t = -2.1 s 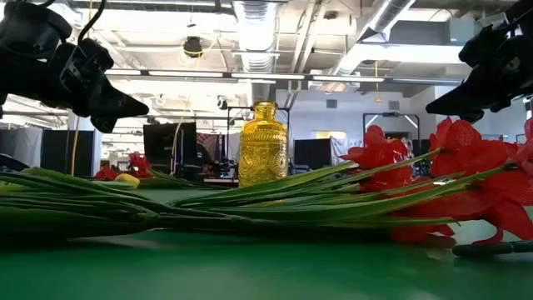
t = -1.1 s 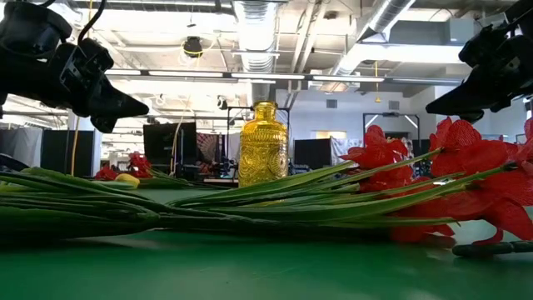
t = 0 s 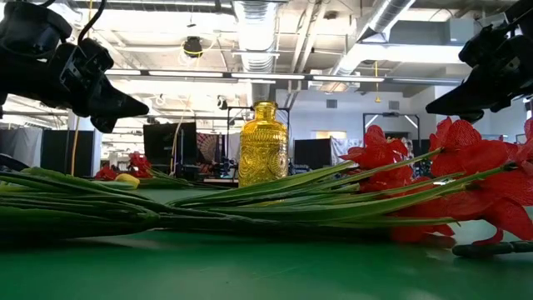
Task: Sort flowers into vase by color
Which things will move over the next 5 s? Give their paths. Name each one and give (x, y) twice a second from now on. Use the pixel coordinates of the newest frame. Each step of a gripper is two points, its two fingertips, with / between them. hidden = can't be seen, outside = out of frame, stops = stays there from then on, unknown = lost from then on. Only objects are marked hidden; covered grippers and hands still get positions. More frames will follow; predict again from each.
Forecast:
robot's left gripper: (147, 111)/(147, 111) (148, 111)/(148, 111) (155, 84)/(155, 84) (165, 74)/(165, 74) (178, 82)/(179, 75) (192, 76)/(193, 70) stops
robot's right gripper: (426, 110)/(425, 111) (424, 112)/(423, 111) (419, 70)/(417, 71) (417, 19)/(416, 21) (398, 56)/(398, 59) (424, 100)/(431, 109) (476, 153)/(495, 157) (530, 193)/outside (516, 208)/outside (516, 207)/(517, 207) (478, 195)/(480, 195)

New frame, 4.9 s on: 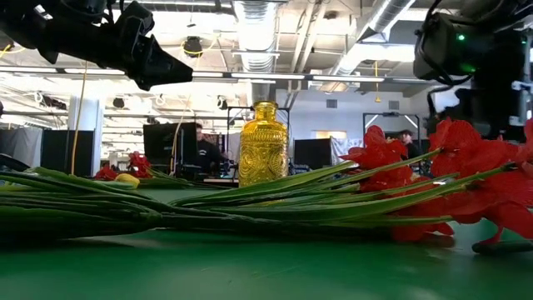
yellow tulip: hidden (396, 123) (344, 83) (292, 43) (281, 46) (281, 61) (280, 74) (281, 88) (286, 100) stops
robot's left gripper: (192, 78)/(193, 73) (192, 78)/(193, 72) (192, 81)/(193, 74) (189, 87)/(191, 81) (188, 91)/(189, 86) (187, 93)/(188, 88) (187, 93)/(188, 88) (187, 94)/(188, 88) (178, 112)/(179, 106) (129, 127)/(136, 123) (105, 158)/(114, 159)
robot's right gripper: (487, 201)/(489, 201) (399, 128)/(399, 129) (319, 21)/(319, 21) (288, 35)/(288, 36) (275, 52)/(275, 53) (278, 64)/(279, 64) (277, 73)/(279, 75) (276, 86)/(282, 94) (286, 102)/(295, 109) (309, 110)/(316, 118) (321, 113)/(325, 116)

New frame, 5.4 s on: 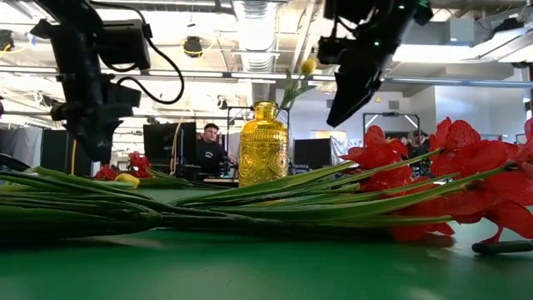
yellow tulip: (87, 184) (87, 184) (87, 184) (87, 184) (87, 184) (103, 182) (144, 141) (165, 86) (185, 31) (227, 12) (263, 47)
robot's left gripper: (98, 160)/(105, 163) (83, 170)/(93, 172) (88, 170)/(98, 171) (88, 170)/(98, 172) (81, 189)/(91, 190) (99, 185)/(100, 185) (166, 140)/(166, 140) (172, 78)/(172, 78) (190, 18)/(190, 17) (229, 1)/(229, 1) (264, 34)/(264, 34)
robot's right gripper: (328, 122)/(332, 125) (324, 98)/(331, 104) (339, 104)/(350, 105) (340, 103)/(350, 105) (339, 103)/(350, 104) (338, 101)/(348, 103) stops

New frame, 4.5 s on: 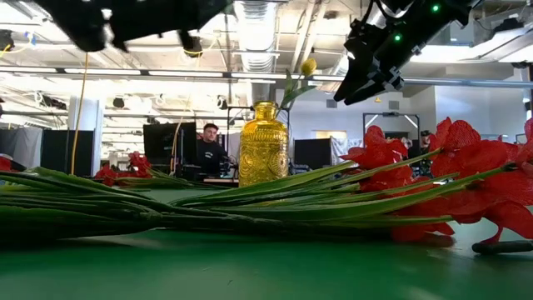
yellow tulip: (227, 12) (263, 47) (264, 61) (267, 74) (270, 87) (274, 92) stops
robot's left gripper: (229, 1)/(229, 1) (264, 34)/(264, 34) (265, 51)/(265, 51) (269, 68)/(269, 67) (269, 84)/(269, 83) (270, 86)/(272, 81) (257, 96)/(260, 88) (231, 115)/(233, 109) (226, 123)/(229, 118) stops
robot's right gripper: (335, 99)/(346, 103) (336, 100)/(346, 103) (336, 100)/(346, 104) (336, 100)/(346, 103) (336, 100)/(346, 103) (336, 100)/(346, 103) (337, 102)/(347, 105) (351, 115)/(360, 115) (366, 134)/(372, 134) (382, 161)/(385, 160) (370, 181)/(372, 177)

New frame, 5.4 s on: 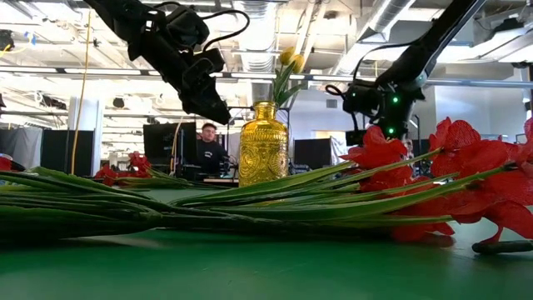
yellow tulip: hidden (390, 146) (391, 134) (383, 124) (370, 119) (357, 114) (330, 93) (305, 69) stops
robot's left gripper: (226, 123)/(229, 118) (226, 123)/(229, 118) (225, 123)/(229, 119) (224, 125)/(223, 121) (229, 117)/(225, 111) (226, 116)/(223, 109) (241, 53)/(241, 42) (269, 53)/(274, 20) (282, 71)/(288, 34) (281, 72)/(288, 35) (282, 64)/(287, 40)
robot's right gripper: (372, 195)/(373, 190) (379, 162)/(379, 162) (400, 138)/(401, 138) (418, 139)/(419, 139) (407, 121)/(407, 122) (380, 128)/(379, 127) (332, 103)/(331, 102) (321, 87)/(321, 85) stops

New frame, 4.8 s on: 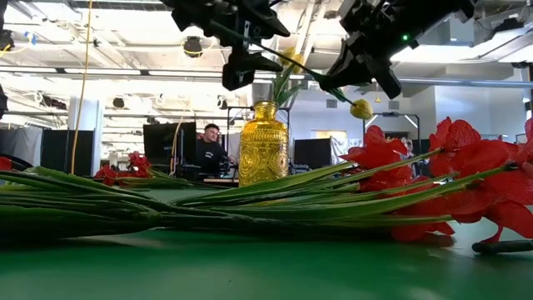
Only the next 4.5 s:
yellow tulip: (305, 69) (304, 69) (303, 69) (304, 66) (296, 51) (260, 26) (241, 9) (254, 10) (265, 11) (266, 14)
robot's left gripper: (281, 67)/(288, 37) (283, 63)/(288, 44) (285, 63)/(288, 53) (289, 57)/(290, 56) (291, 61)/(291, 61) (273, 26)/(273, 26) outside outside (278, 0)/(278, 0) (278, 3)/(278, 3)
robot's right gripper: (322, 87)/(322, 86) (320, 84)/(319, 82) (320, 84)/(319, 82) (320, 84)/(320, 81) (321, 68)/(319, 52) (344, 63)/(344, 54) (310, 9)/(313, 21) outside outside outside/(282, 4)

